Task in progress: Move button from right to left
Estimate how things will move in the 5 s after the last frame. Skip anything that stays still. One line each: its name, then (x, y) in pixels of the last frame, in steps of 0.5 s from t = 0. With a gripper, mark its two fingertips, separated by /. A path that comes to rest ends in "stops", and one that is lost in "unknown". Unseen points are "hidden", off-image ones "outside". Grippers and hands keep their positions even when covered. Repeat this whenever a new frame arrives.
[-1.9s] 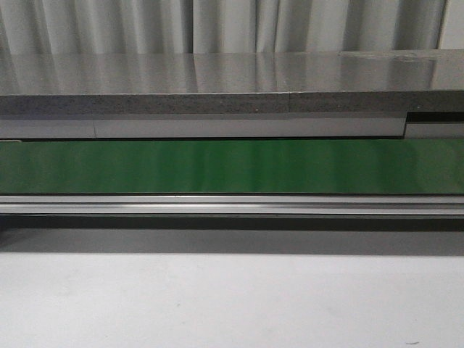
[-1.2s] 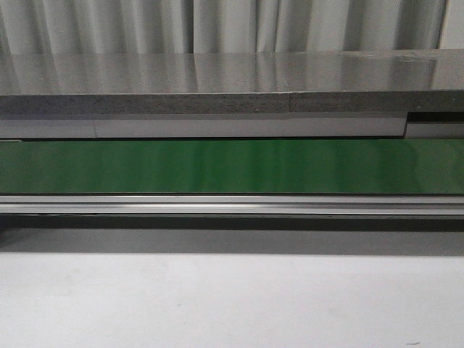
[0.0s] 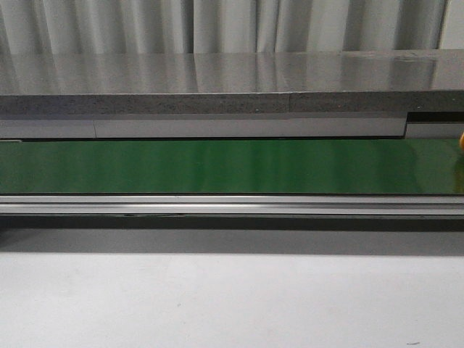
black push button with orange cap: (462, 142) (448, 146) (431, 153) (397, 154) (363, 154) (329, 154) (295, 154) (261, 154) (229, 154) (195, 154) (161, 154)

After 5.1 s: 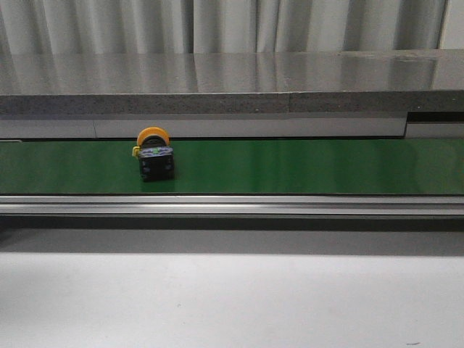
black push button with orange cap: (154, 154) (121, 154) (88, 154) (63, 153) (54, 152) hidden hidden hidden hidden hidden hidden
black robot gripper: outside outside (22, 132)/(105, 125) (24, 157)/(99, 154) (28, 167)/(73, 166) outside outside outside outside outside outside

